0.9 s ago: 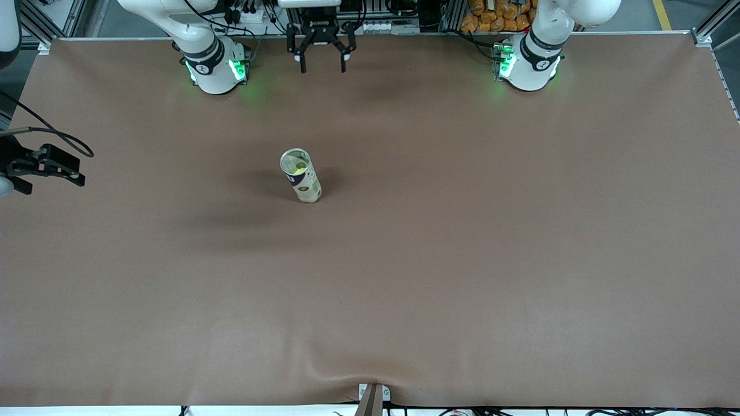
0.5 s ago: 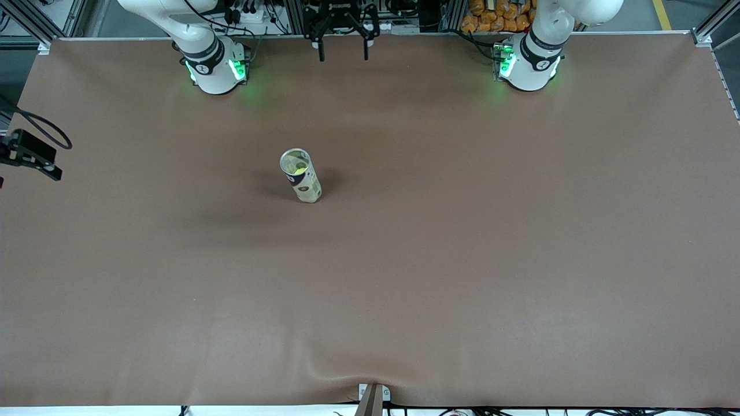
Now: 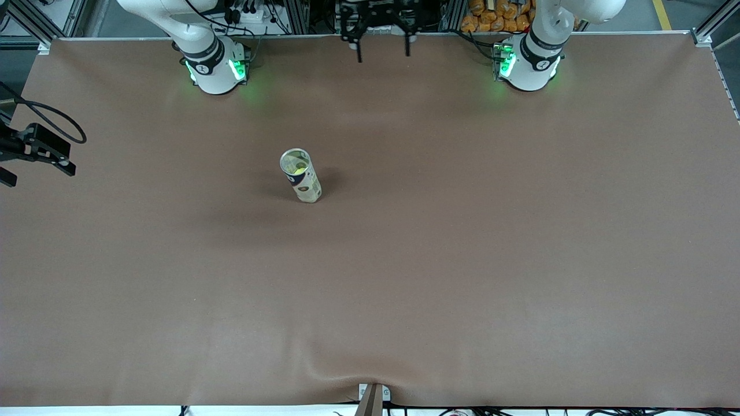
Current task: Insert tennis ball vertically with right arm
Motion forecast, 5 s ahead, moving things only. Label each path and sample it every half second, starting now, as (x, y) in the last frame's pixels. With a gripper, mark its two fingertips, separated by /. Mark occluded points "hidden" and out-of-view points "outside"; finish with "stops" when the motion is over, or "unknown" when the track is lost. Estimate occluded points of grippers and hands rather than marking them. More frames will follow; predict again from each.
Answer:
robot's left gripper: (361, 61)/(405, 56) (441, 90)/(486, 77) (544, 122)/(592, 110) (593, 120)/(642, 117) (641, 116)/(691, 116) (648, 116)/(699, 116) (658, 133)/(710, 135) (649, 137)/(700, 141) (630, 131)/(680, 136) (622, 127)/(674, 131) (626, 127)/(678, 131)

